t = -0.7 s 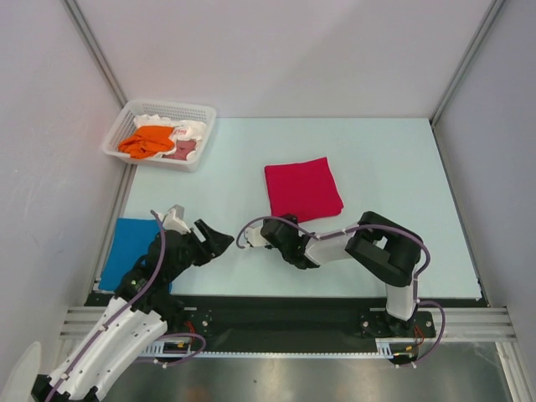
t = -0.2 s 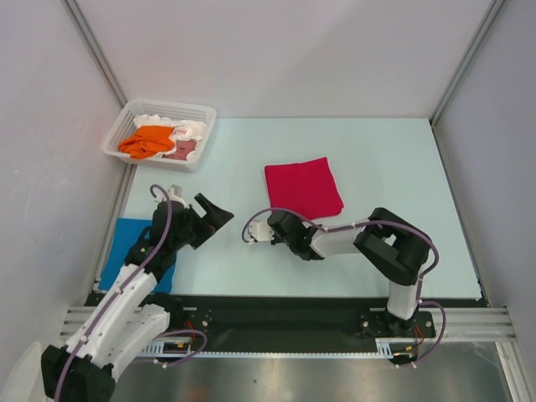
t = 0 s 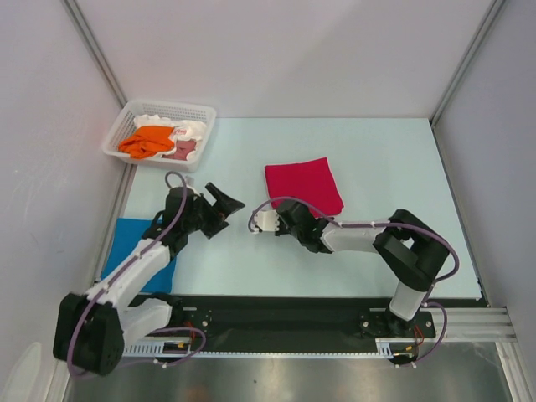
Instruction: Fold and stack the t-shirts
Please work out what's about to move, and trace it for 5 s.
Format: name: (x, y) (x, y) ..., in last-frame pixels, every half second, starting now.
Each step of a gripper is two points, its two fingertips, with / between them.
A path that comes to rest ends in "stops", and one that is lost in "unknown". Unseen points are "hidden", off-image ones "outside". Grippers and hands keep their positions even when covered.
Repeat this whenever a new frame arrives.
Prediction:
folded red t-shirt: (302, 189) (302, 189) (303, 190) (298, 196) (274, 209) (230, 218) (195, 214) (171, 208) (159, 211) (154, 216) (152, 225)
robot's left gripper: (228, 222)/(242, 205) (258, 205)/(266, 185) (274, 200)/(282, 180) (279, 186)/(279, 185) (255, 185)/(255, 185) (205, 203)/(205, 203) (171, 188)/(171, 188) (143, 186)/(143, 186) (130, 183)/(130, 183) (122, 187)/(122, 187) (117, 206)/(117, 206)
robot's right gripper: (291, 212)/(291, 212) (293, 211)/(293, 211) (294, 204)/(294, 204) (299, 215)/(300, 213) (308, 227)/(324, 210) (303, 230)/(319, 212) (302, 232)/(318, 215) (300, 234)/(316, 217) stops

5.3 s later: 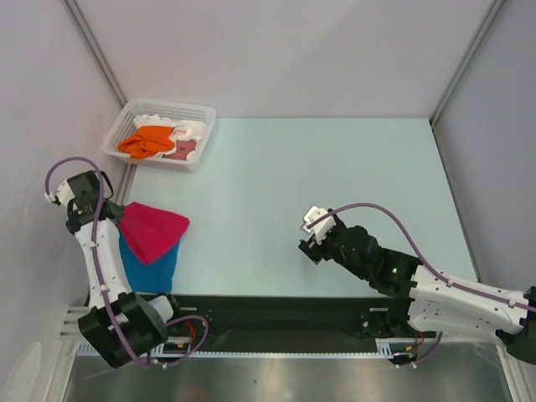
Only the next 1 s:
folded red t-shirt: (151, 231) (150, 244) (137, 241)
robot's left gripper: (113, 221)/(114, 221) (115, 241)/(125, 212) (226, 244)/(250, 238)
robot's right gripper: (301, 239)/(316, 221) (299, 243)/(314, 225) (302, 250)/(327, 242)

